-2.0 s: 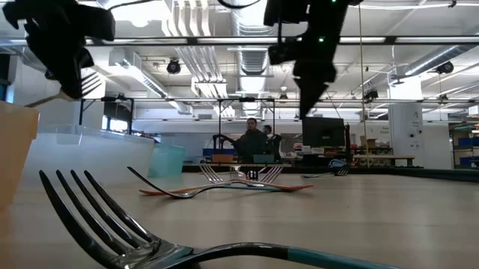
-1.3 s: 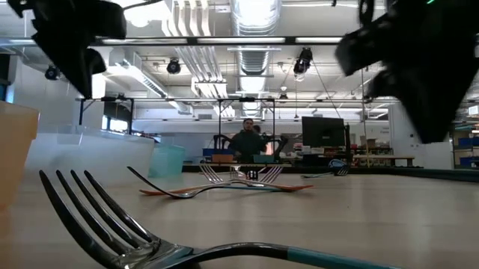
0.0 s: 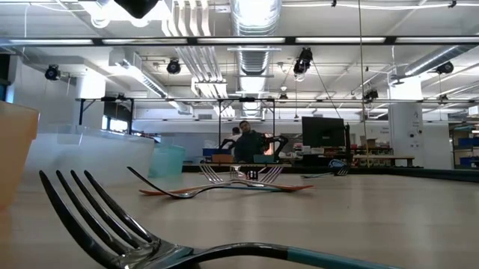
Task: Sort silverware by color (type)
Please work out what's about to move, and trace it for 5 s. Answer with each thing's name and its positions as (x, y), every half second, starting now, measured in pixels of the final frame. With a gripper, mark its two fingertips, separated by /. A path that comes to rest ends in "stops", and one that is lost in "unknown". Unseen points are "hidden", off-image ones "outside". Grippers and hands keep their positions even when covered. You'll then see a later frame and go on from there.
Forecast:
metal fork with orange handle: hidden hidden hidden (454, 77) (345, 71) (302, 72) (273, 91) (258, 85) (248, 84) (241, 86) (238, 85)
robot's left gripper: outside outside outside outside (189, 16)/(192, 14) (147, 36)/(151, 36) (176, 36)/(178, 33) (187, 61)/(190, 57) (219, 62)/(223, 56) (215, 61)/(221, 57) (223, 54)/(228, 51)
robot's right gripper: outside outside outside outside (310, 61)/(310, 61) (282, 51)/(282, 51) (258, 83)/(258, 83) (246, 71)/(246, 71) (237, 68)/(237, 68) (232, 75)/(233, 75) (230, 71)/(230, 71)

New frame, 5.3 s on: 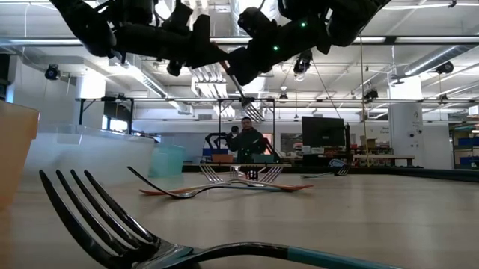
metal fork with orange handle: (237, 84) (227, 74) (156, 46) hidden hidden hidden hidden hidden hidden hidden hidden
robot's left gripper: (227, 57)/(227, 56) (214, 44)/(214, 44) (158, 6)/(158, 6) outside outside outside outside outside (151, 44)/(154, 48) (197, 108)/(198, 111) (227, 78)/(230, 76)
robot's right gripper: (229, 71)/(230, 71) (238, 59)/(244, 58) (288, 79)/(294, 79) (310, 120)/(315, 118) (313, 141)/(319, 138) (312, 134)/(317, 132) (314, 134)/(318, 134) (358, 145)/(358, 145) (355, 140)/(357, 137) (331, 139)/(335, 135) (334, 151)/(325, 147)

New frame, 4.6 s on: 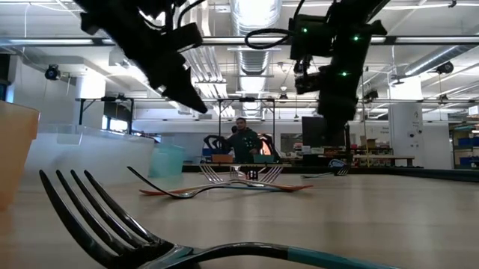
metal fork with gray handle: (326, 174) (326, 174) (326, 174) (327, 174) (332, 172) (302, 145) (272, 120) (261, 110) (239, 98) (232, 90) (218, 84)
robot's left gripper: (203, 109)/(205, 111) (232, 69)/(236, 66) (241, 43)/(245, 41) (233, 58)/(238, 58) (227, 65)/(233, 65) (210, 85)/(215, 86) (171, 87)/(176, 92) (174, 111)/(176, 117) (205, 97)/(210, 97) (205, 74)/(211, 70) (210, 68)/(215, 64)
robot's right gripper: (329, 140)/(330, 135) (332, 154)/(324, 151) (337, 171)/(329, 168) (336, 177)/(331, 175) (330, 174)/(330, 173) (283, 133)/(283, 133) (275, 122)/(275, 122) (267, 114)/(267, 114) (240, 104)/(240, 104) (234, 94)/(234, 94) (220, 83)/(220, 83)

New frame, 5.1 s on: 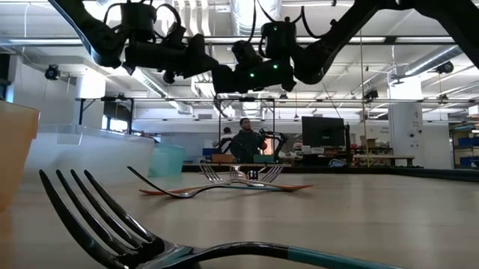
metal fork with gray handle: (215, 83) (213, 82) (212, 81) (171, 96) (140, 116) hidden hidden hidden hidden hidden hidden
metal fork with orange handle: (239, 176) (239, 176) (239, 176) (239, 176) (239, 176) (239, 176) (239, 176) (239, 176) (237, 168) (233, 144) (227, 88)
robot's left gripper: (211, 67)/(216, 64) (207, 69)/(213, 67) (210, 67)/(210, 67) (191, 76)/(191, 76) (138, 99)/(138, 99) (149, 121)/(150, 122) (166, 98)/(167, 98) (155, 72)/(157, 72) (150, 67)/(151, 66) (154, 67)/(155, 65) (172, 51)/(171, 48)
robot's right gripper: (216, 84)/(216, 84) (215, 89)/(216, 89) (215, 89)/(216, 89) (220, 91)/(226, 89) (246, 126)/(250, 123) (246, 133)/(251, 132) (240, 154)/(247, 154) (235, 168)/(244, 169) (232, 174)/(236, 175) (218, 149)/(218, 149) (214, 83)/(214, 83)

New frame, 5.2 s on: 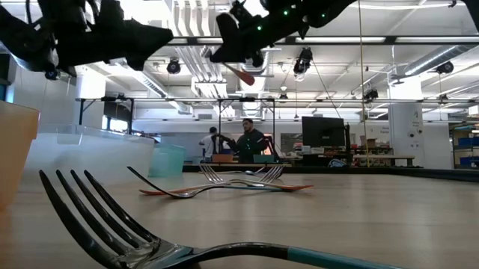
metal fork with orange handle: (225, 64) (218, 49) (214, 43) (215, 43) (215, 44) (214, 45) (212, 50) (182, 63) (142, 66) hidden hidden
robot's left gripper: (173, 37)/(172, 34) (198, 55)/(199, 53) (207, 56)/(207, 53) (219, 58)/(219, 53) (220, 51)/(218, 42) (221, 48)/(221, 47) (222, 44)/(222, 44) (199, 80)/(199, 80) (107, 34)/(107, 34) outside outside
robot's right gripper: (212, 61)/(213, 61) (206, 42)/(206, 42) (200, 31)/(200, 31) (199, 32)/(199, 32) (199, 32)/(199, 32) (199, 34)/(199, 34) (201, 37)/(204, 40) (247, 45)/(249, 50) (267, 94)/(268, 97) (271, 121)/(273, 123) (270, 110)/(270, 113)

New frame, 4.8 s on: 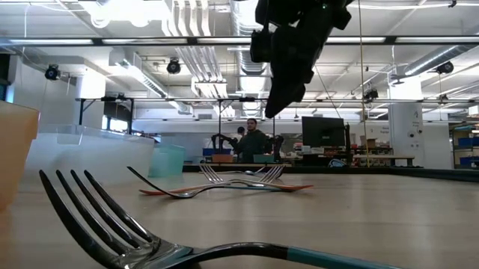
metal fork with orange handle: (216, 184) (216, 184) (216, 184) (216, 184) (215, 184) (210, 183) (210, 183) (210, 183) (194, 182) stops
metal fork with orange handle: (254, 182) (254, 182) (254, 182) (254, 182) (254, 182) (250, 182) (249, 182) (249, 182) (247, 182) (250, 183) (266, 184)
robot's right gripper: (270, 114)/(270, 116) (271, 106)/(271, 109) (278, 132)/(279, 137) (264, 159)/(269, 160) (261, 180)/(267, 181) (257, 181)/(264, 182) (240, 162)/(247, 163) (239, 161)/(246, 161) (214, 186)/(222, 184) (228, 190)/(228, 189) (234, 160)/(234, 160)

